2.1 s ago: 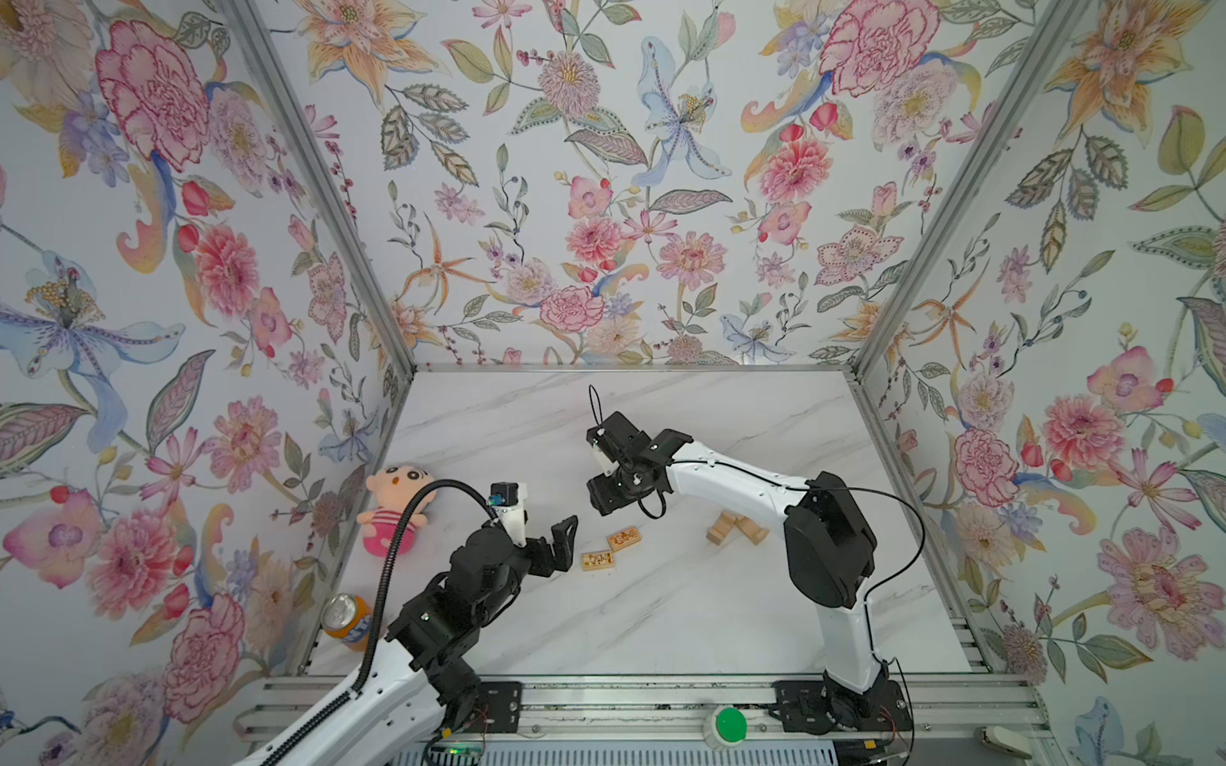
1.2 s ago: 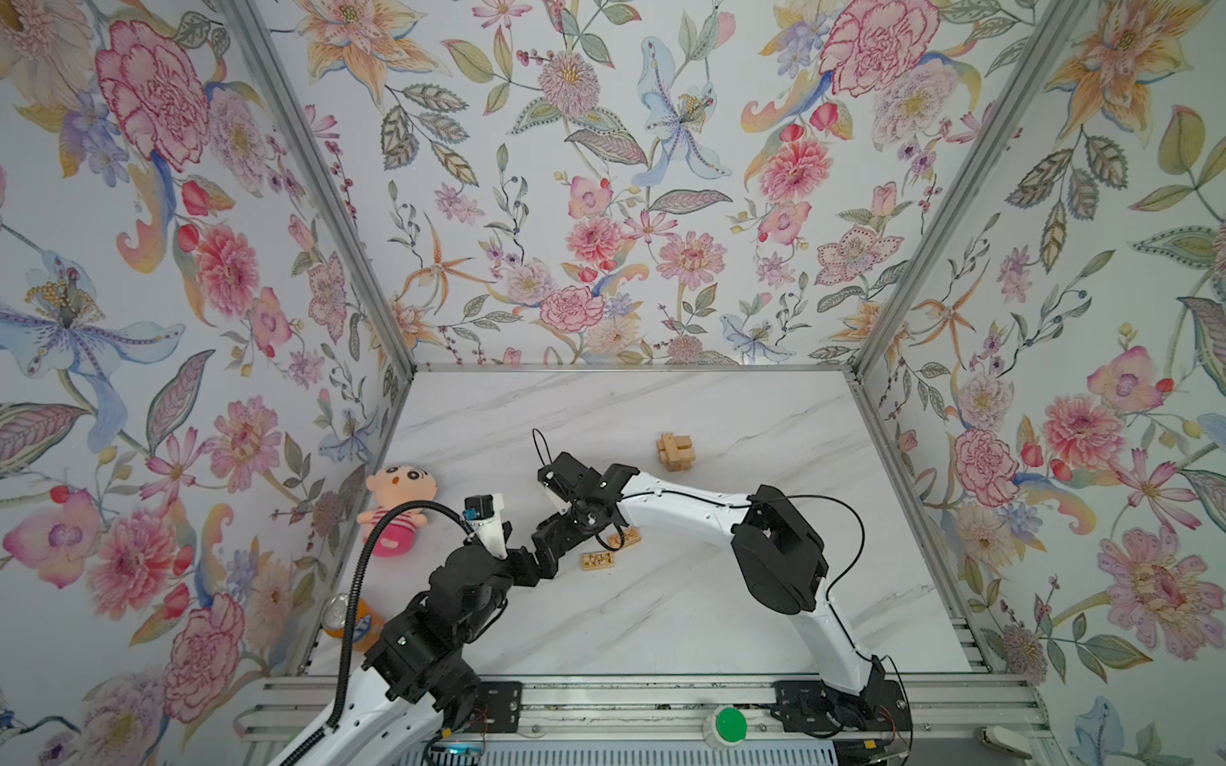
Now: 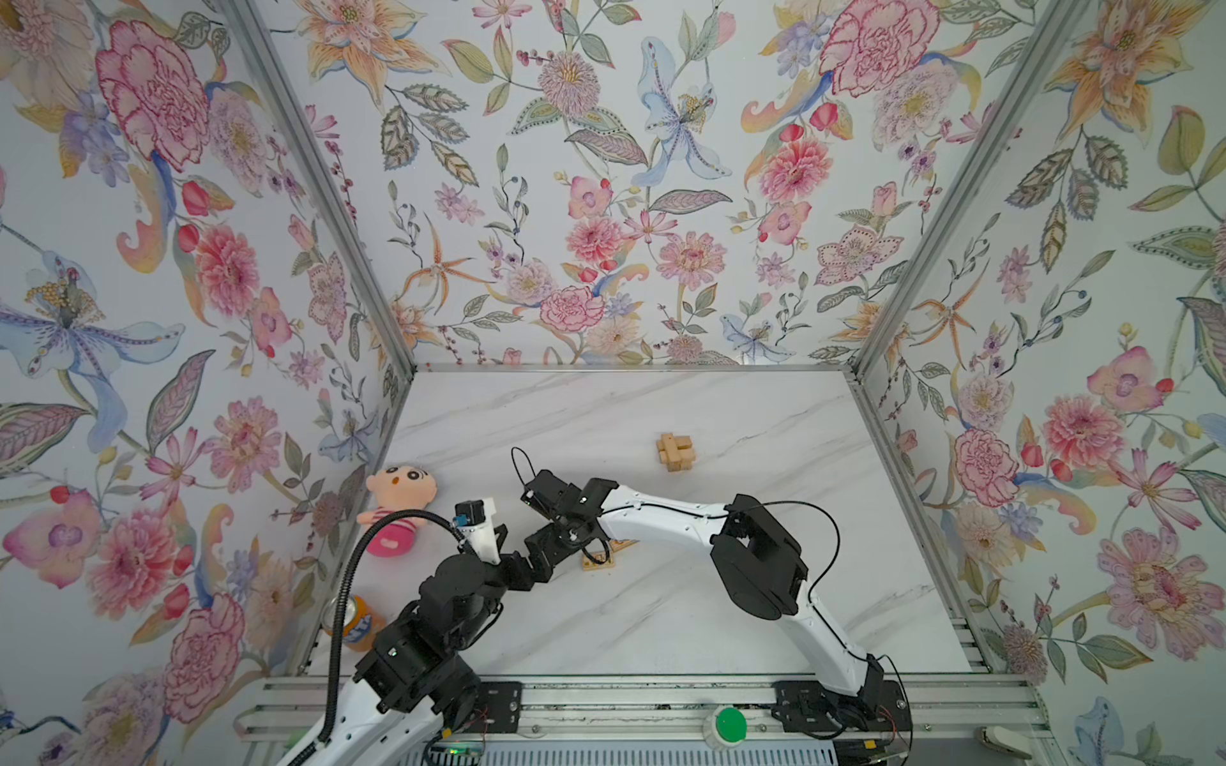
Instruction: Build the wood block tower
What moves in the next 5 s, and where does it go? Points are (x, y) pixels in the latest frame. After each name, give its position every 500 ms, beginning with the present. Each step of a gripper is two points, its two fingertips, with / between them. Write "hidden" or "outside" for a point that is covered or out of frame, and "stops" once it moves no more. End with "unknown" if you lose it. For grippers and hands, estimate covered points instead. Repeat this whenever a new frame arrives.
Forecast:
robot's left gripper: (507, 527)/(554, 527) (507, 529)/(554, 528) (506, 529)/(553, 529) (507, 530)/(554, 529) (520, 523)/(568, 523) (541, 508)/(589, 510) (549, 499)/(596, 503) (545, 498)/(592, 503) (538, 502)/(585, 507) stops
robot's right gripper: (538, 558)/(569, 536) (538, 557)/(571, 535) (536, 561)/(567, 539) (554, 538)/(583, 521) (604, 499)/(634, 489) (608, 495)/(638, 487) (602, 496)/(633, 489) (590, 504)/(624, 499) (586, 511)/(622, 506) (604, 480)/(627, 476) (604, 483)/(622, 477)

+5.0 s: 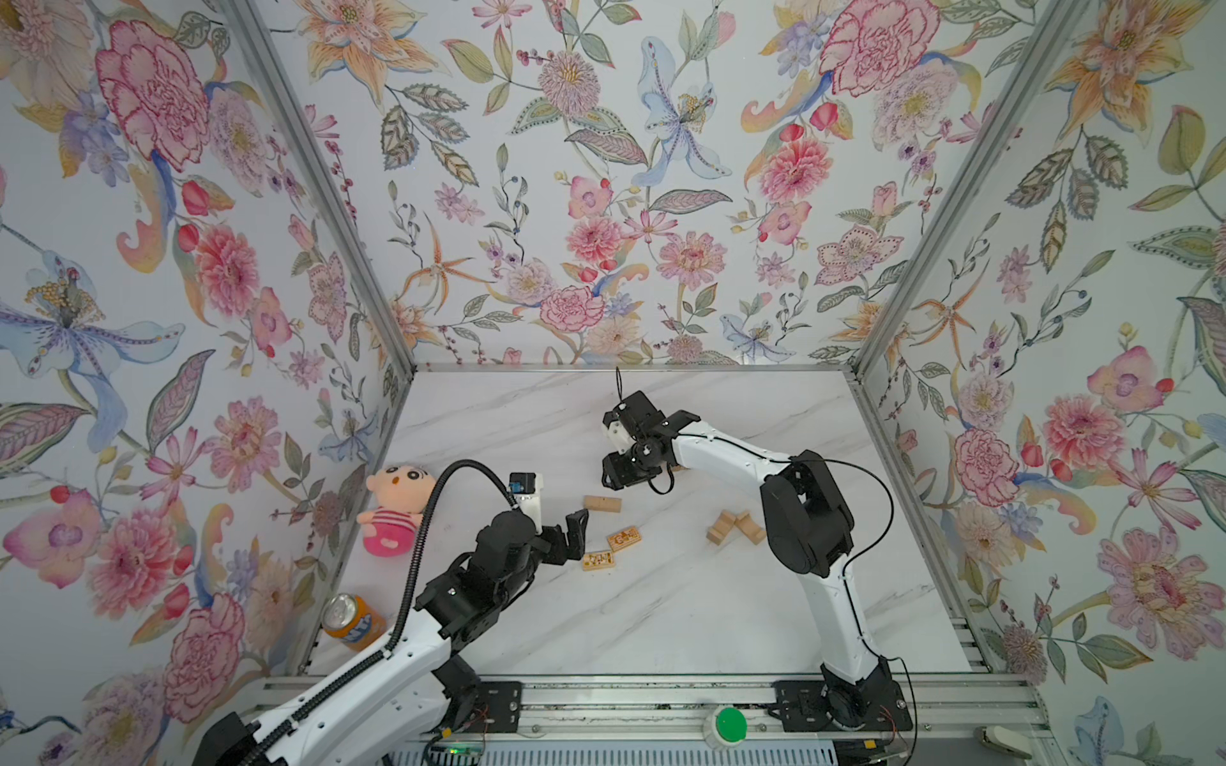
robot's left gripper: (538, 509)/(586, 513) (539, 506)/(588, 510) (538, 503)/(586, 508) (533, 502)/(581, 506) (530, 507)/(577, 512) (527, 520)/(574, 523) (534, 533)/(578, 537) (535, 537)/(580, 540) (535, 538)/(580, 542) (539, 524)/(586, 531) (563, 497)/(610, 507)
robot's right gripper: (604, 483)/(622, 477) (613, 483)/(630, 477) (613, 487)/(630, 482) (610, 505)/(627, 498) (611, 507)/(632, 498) (594, 509)/(615, 500) (593, 519)/(613, 510) (596, 512)/(608, 507) (596, 513)/(607, 508) (611, 491)/(621, 488) (654, 450)/(664, 448)

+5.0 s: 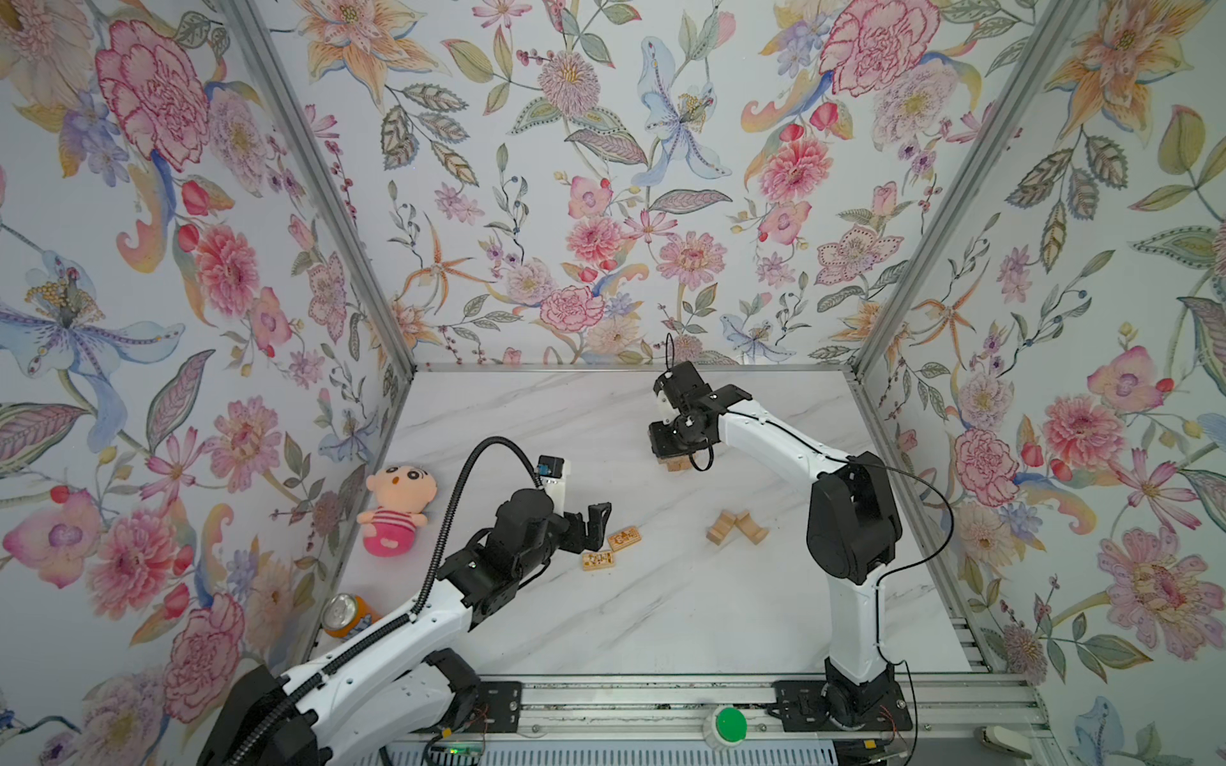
robot's left gripper: (563, 497)/(610, 507) (594, 472)/(639, 484) (604, 467)/(648, 480) stops
robot's right gripper: (654, 450)/(664, 448) (690, 450)/(699, 449) (688, 447)/(698, 446) (685, 445)/(695, 445) stops

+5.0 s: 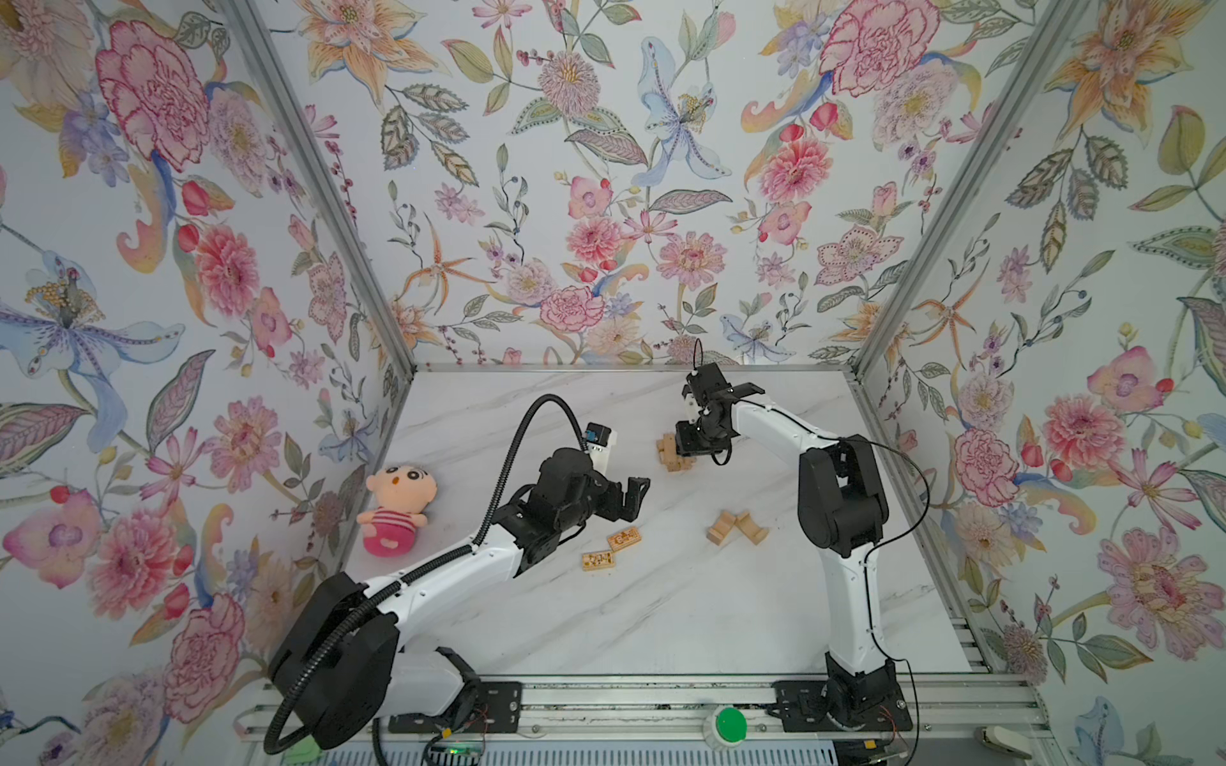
robot's left gripper: (604, 468)/(648, 482) (604, 468)/(648, 483) (601, 463)/(646, 478) (598, 467)/(642, 482) (596, 468)/(640, 483) (592, 469)/(637, 484) (589, 472)/(634, 486) (587, 470)/(632, 484) (586, 469)/(630, 483) (580, 466)/(625, 481) (551, 495)/(597, 507)
robot's right gripper: (677, 452)/(694, 450) (677, 440)/(699, 438) (666, 445)/(697, 442) (664, 448)/(694, 444) (664, 448)/(693, 445) (665, 449)/(690, 447) (665, 448)/(688, 446) (666, 446)/(686, 444) (663, 445)/(687, 443) (659, 440)/(686, 437) (646, 465)/(675, 458)

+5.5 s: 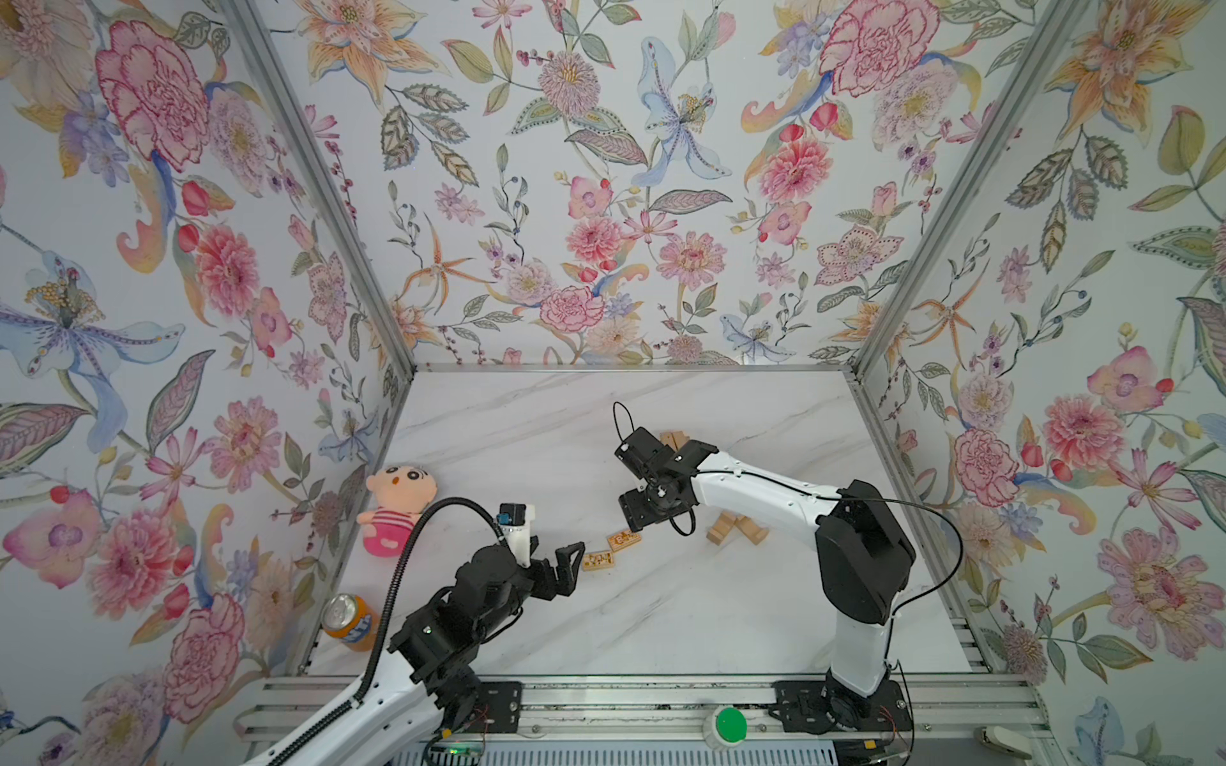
robot's left gripper: (539, 540)/(584, 547) (539, 547)/(584, 555) (539, 548)/(584, 556) (537, 546)/(582, 553) (537, 545)/(582, 552) (537, 546)/(582, 553) (538, 547)/(583, 554) (538, 546)/(583, 553) (545, 536)/(591, 546) (572, 507)/(619, 526) (592, 486)/(637, 507)
robot's right gripper: (629, 520)/(660, 508) (622, 536)/(654, 524) (614, 543)/(645, 531) (610, 543)/(641, 531) (607, 537)/(637, 526) (610, 541)/(640, 529) (613, 541)/(642, 530) (617, 539)/(642, 530) (635, 507)/(660, 500) (660, 444)/(685, 442) (666, 435)/(690, 433)

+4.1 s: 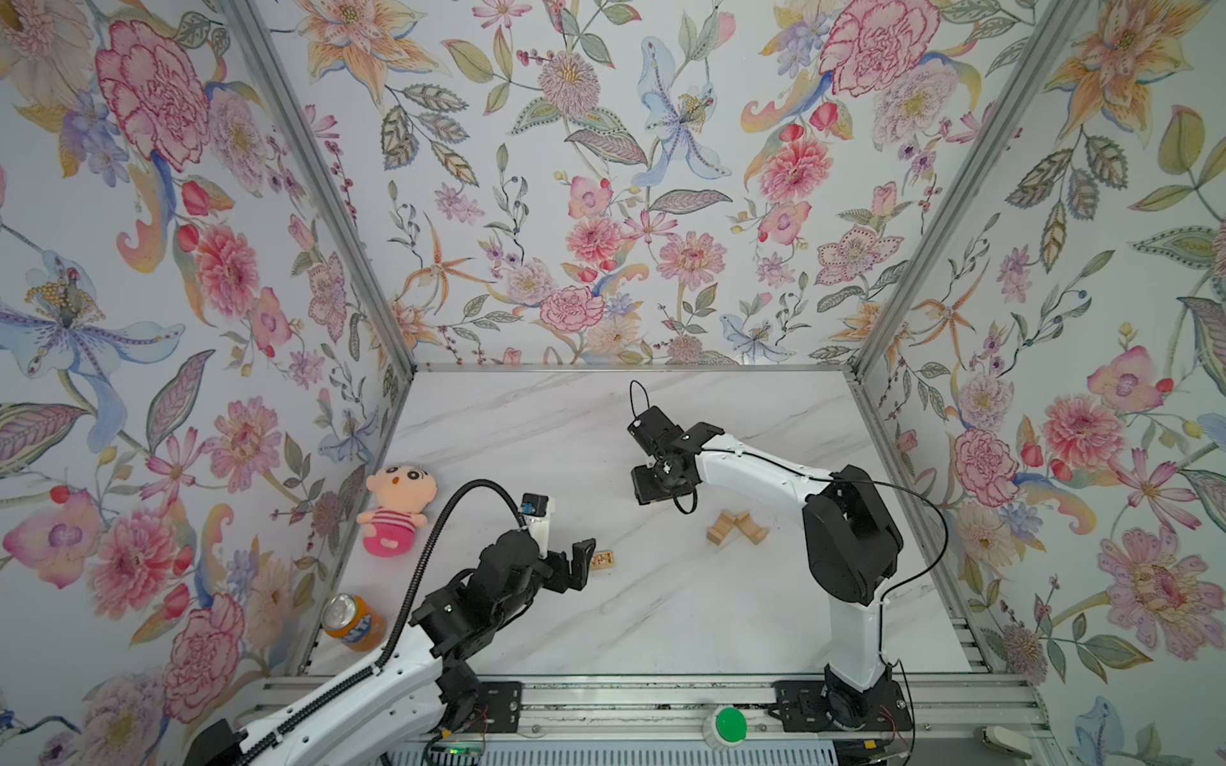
robot's left gripper: (548, 532)/(595, 544) (579, 501)/(625, 521) (591, 485)/(636, 506) (588, 484)/(632, 503) (589, 483)/(632, 502) (588, 482)/(631, 500) (586, 480)/(629, 498) stops
robot's right gripper: (639, 495)/(665, 489) (664, 438)/(689, 436) stops

